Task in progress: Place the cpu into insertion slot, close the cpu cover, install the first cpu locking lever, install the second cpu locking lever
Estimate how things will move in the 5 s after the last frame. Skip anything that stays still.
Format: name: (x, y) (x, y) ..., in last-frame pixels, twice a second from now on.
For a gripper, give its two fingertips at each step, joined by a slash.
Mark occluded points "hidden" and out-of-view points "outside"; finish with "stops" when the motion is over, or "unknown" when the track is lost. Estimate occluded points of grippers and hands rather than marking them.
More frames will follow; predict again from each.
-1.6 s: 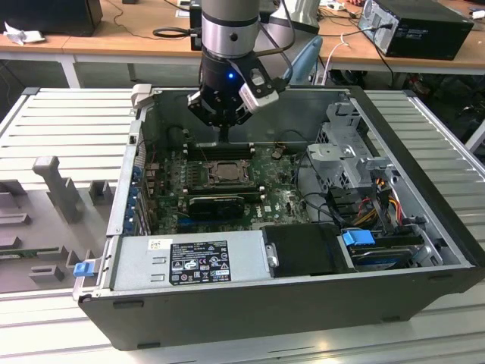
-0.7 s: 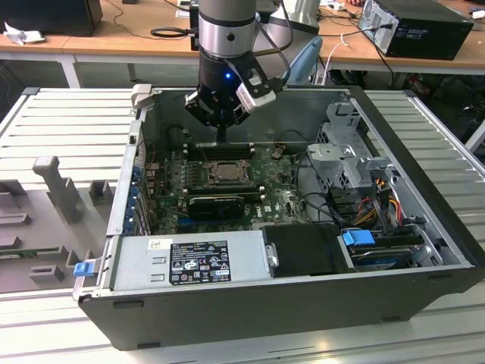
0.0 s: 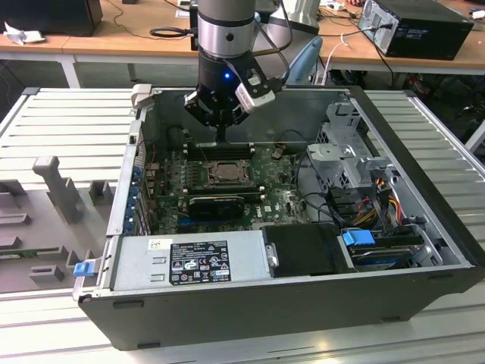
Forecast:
gripper: (220, 142)/(220, 142) (220, 142)/(220, 142) (218, 142)/(217, 142) (210, 143)/(209, 143) (196, 147)/(195, 147) (190, 150)/(190, 150) (190, 147)/(189, 147) (191, 145)/(191, 145) (192, 145)/(192, 145) (194, 145)/(194, 145) (196, 145)/(196, 145)

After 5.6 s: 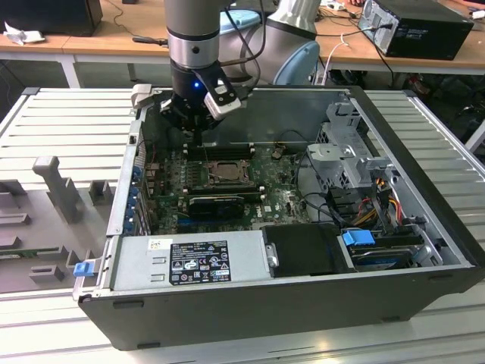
metal CPU locking lever: (205, 150) (206, 150) (207, 150) (209, 150) (224, 155) stops
gripper: (198, 145)/(197, 145) (200, 145)/(199, 145) (202, 145)/(201, 145) (204, 145)/(204, 145) (214, 146)/(214, 146) (218, 144)/(218, 144) (224, 148)/(224, 148) (227, 150)/(226, 150) stops

